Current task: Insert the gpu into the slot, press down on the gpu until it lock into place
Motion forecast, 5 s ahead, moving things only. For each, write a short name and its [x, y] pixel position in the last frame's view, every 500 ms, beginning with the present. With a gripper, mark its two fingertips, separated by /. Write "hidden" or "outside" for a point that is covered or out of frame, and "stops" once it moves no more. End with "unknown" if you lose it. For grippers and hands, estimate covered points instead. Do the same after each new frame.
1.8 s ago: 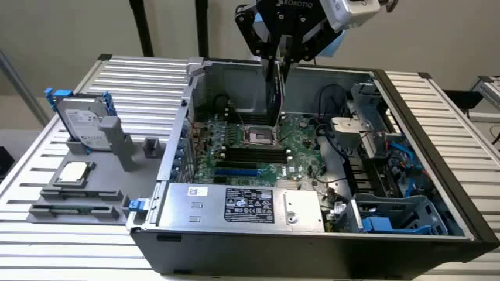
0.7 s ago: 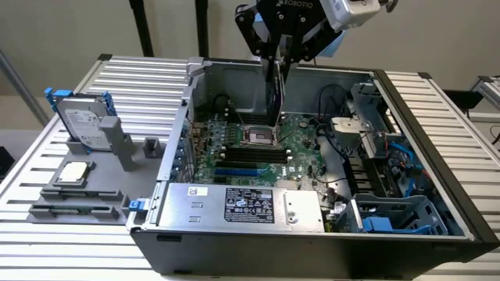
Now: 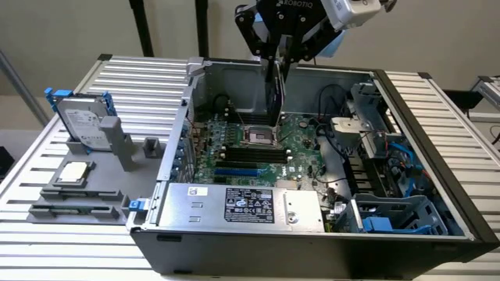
graphics card: [273, 87] [273, 88] [273, 88] [272, 89] [271, 89] [270, 90] [269, 92] [268, 93] [267, 94] [266, 96] [265, 98]
gripper: [279, 77]/[269, 77] [279, 77]/[268, 78] [278, 78]/[268, 79] [277, 79]/[267, 80] [276, 80]/[267, 82] [275, 81]/[266, 84] [274, 83]/[266, 86] [274, 86]/[266, 89] [273, 88]/[266, 92] [272, 90]/[266, 94] [271, 92]/[266, 96]

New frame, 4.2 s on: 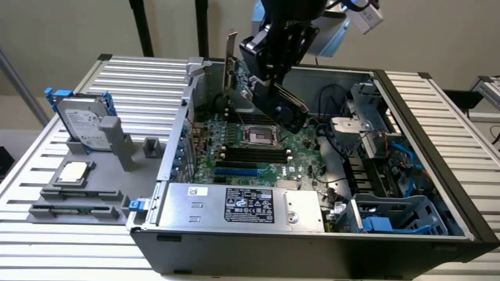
graphics card: [266, 94] [265, 97] [265, 99] [264, 101] [263, 103] [262, 106] [262, 108] [262, 110] [262, 113] [259, 116] [255, 120]
gripper: [272, 89]/[266, 93] [272, 91]/[266, 95] [271, 92]/[266, 97] [270, 94]/[266, 100] [270, 96]/[267, 102] [270, 98]/[267, 104] [270, 100]/[268, 106] [270, 102]/[270, 108] [270, 104]/[270, 111] [266, 108]/[266, 114] [263, 112]/[262, 118]

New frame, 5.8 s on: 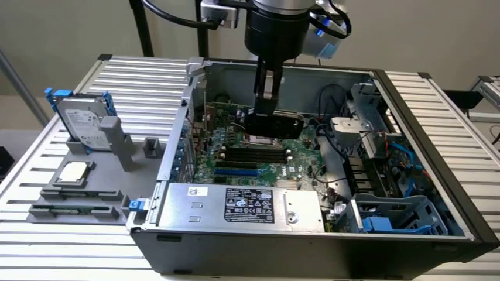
graphics card: [255, 121] [251, 124] [248, 128] [245, 131] [244, 135] [242, 138] [241, 142] [240, 145] [238, 148] [237, 152] [236, 154]
gripper: [262, 113]/[262, 119] [260, 115]/[260, 122] [255, 119]/[255, 125] [254, 123]/[254, 129] [254, 126]/[253, 133] [252, 130]/[252, 137] [251, 134]/[251, 140] [249, 137]/[249, 144] [248, 140]/[248, 147] [247, 144]/[247, 150] [246, 146]/[246, 153]

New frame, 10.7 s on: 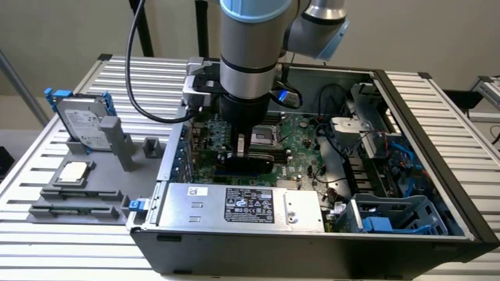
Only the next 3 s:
gripper: [242, 153]/[242, 160] [242, 155]/[242, 161] [242, 156]/[242, 163] [242, 156]/[242, 163] [242, 150]/[242, 160] [242, 143]/[243, 152] [242, 141]/[242, 144]

